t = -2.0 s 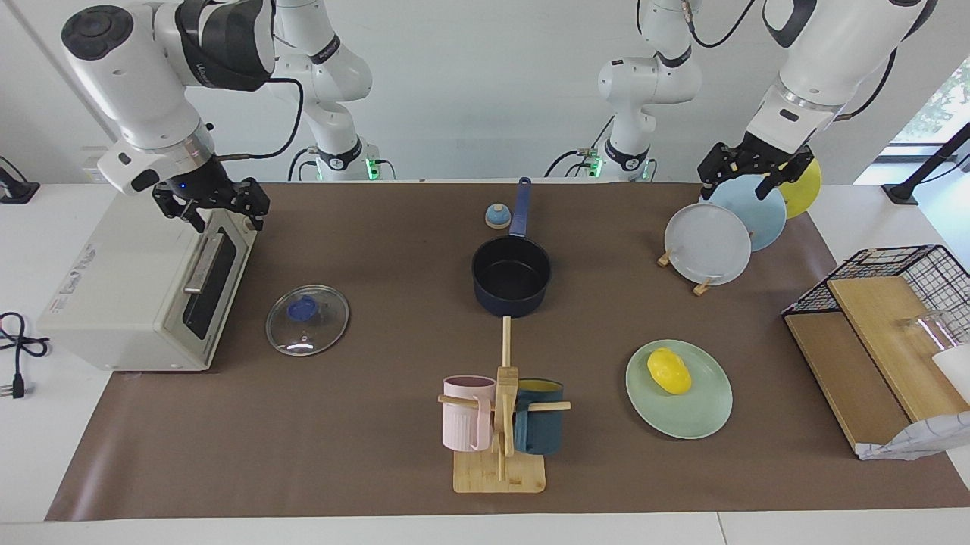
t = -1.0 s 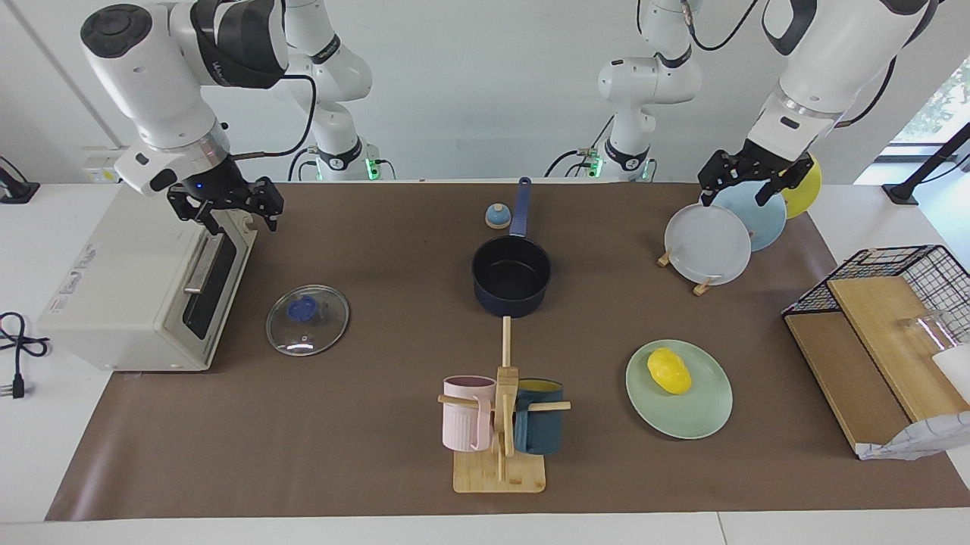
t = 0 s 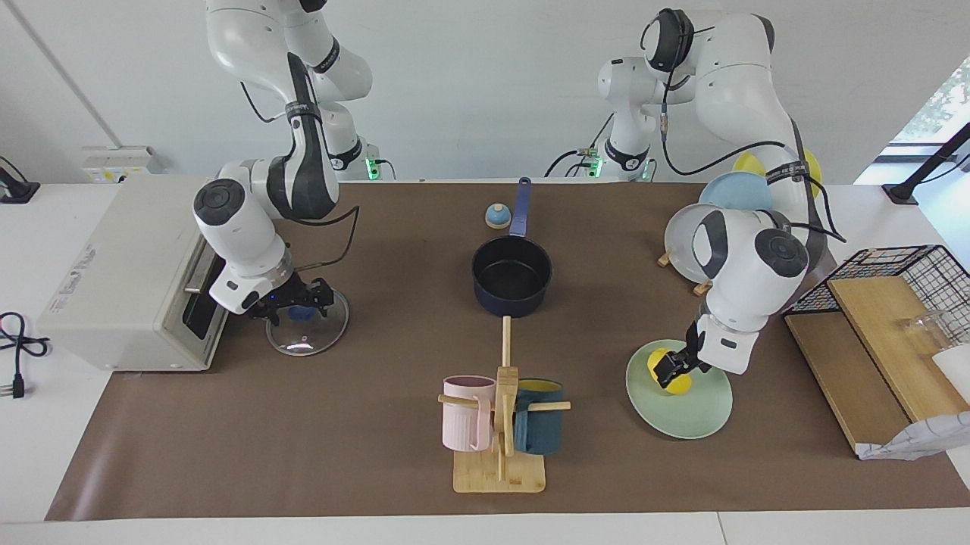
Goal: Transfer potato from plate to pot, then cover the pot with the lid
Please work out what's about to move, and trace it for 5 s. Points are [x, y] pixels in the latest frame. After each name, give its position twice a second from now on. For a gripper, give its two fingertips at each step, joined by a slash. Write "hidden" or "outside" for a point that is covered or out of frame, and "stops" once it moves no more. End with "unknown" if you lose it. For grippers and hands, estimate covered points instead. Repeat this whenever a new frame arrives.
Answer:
yellow potato: [668, 369] [669, 369] [670, 369] [678, 360] [623, 308] [548, 264] [525, 265] [511, 267] stops
glass lid with blue knob: [308, 319] [308, 319] [308, 319] [308, 319] [305, 309] [299, 295] [294, 285] [293, 283] [294, 283] [298, 282] [305, 282]
robot's left gripper: [666, 383]/[703, 369] [661, 384]/[697, 367] [661, 382]/[692, 367] [670, 381]/[694, 369] [617, 300]/[646, 292] [513, 264]/[543, 262] [505, 267]/[533, 266] [495, 270]/[522, 270] [491, 273]/[517, 274] [488, 272]/[527, 274] [545, 252]/[590, 253]
robot's right gripper: [278, 322]/[323, 314] [287, 320]/[329, 311] [283, 317]/[324, 307] [291, 316]/[320, 309] [288, 312]/[318, 304] [277, 289]/[310, 279] [273, 278]/[306, 268] [273, 278]/[306, 268] [273, 278]/[307, 268] [278, 278]/[312, 267] [282, 277]/[316, 267]

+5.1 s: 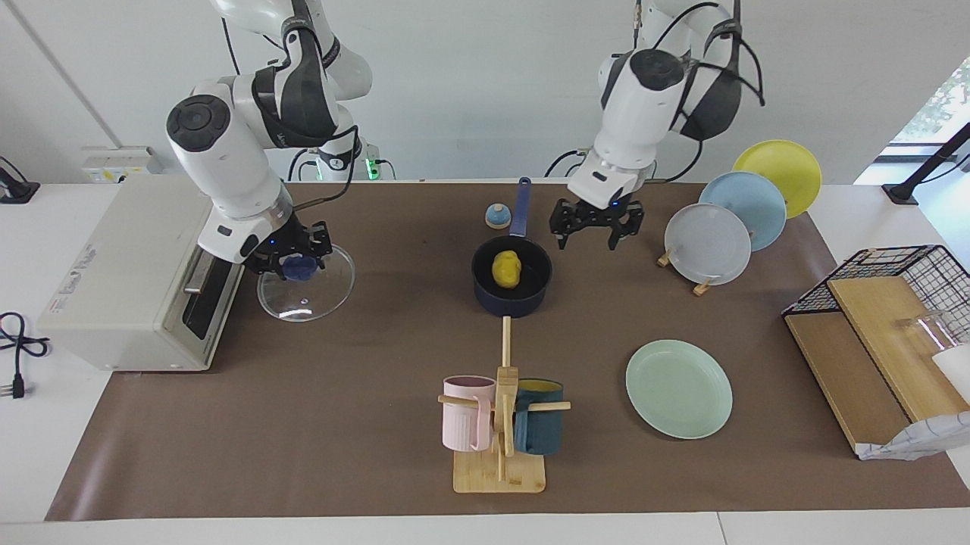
glass lid with blue knob: [306, 282] [429, 259] [488, 260] [505, 262] stops
robot's left gripper: [564, 247]/[610, 247] [682, 215]/[733, 216] [704, 193]/[756, 192] [697, 196]/[748, 196] [696, 196]/[747, 196] [700, 204]/[751, 203] stops
robot's right gripper: [287, 276]/[321, 267] [411, 252]/[444, 247] [477, 254]/[508, 251] [493, 251]/[521, 251] [495, 251]/[524, 251] [500, 255]/[528, 255] stops

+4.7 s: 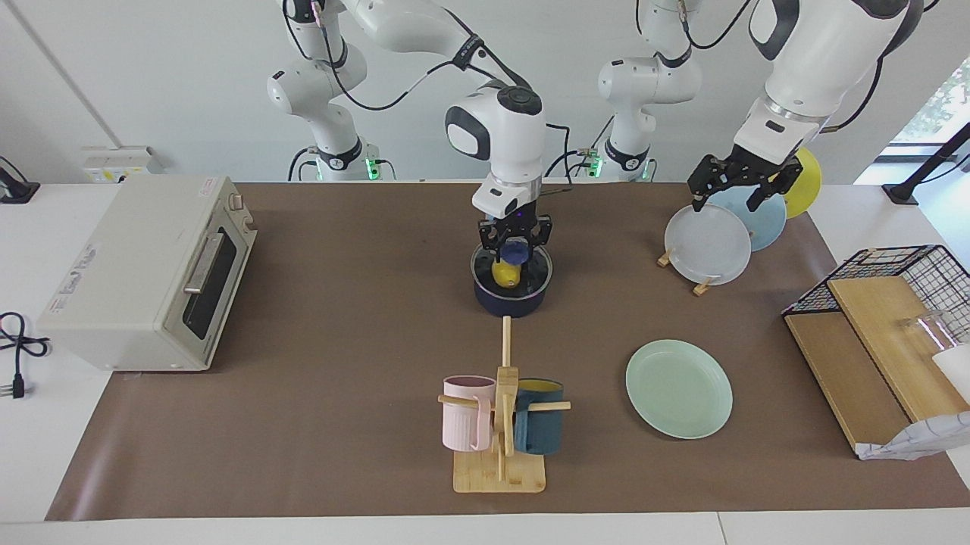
robot's right gripper: [499, 262]/[528, 260] [496, 263]/[527, 260] [478, 268]/[520, 266] [466, 264]/[513, 263] [338, 249]/[393, 247] [256, 222]/[313, 222] [234, 203]/[290, 204] [224, 207]/[280, 208] [226, 209]/[281, 210] [224, 209]/[278, 210] [218, 209]/[273, 211]

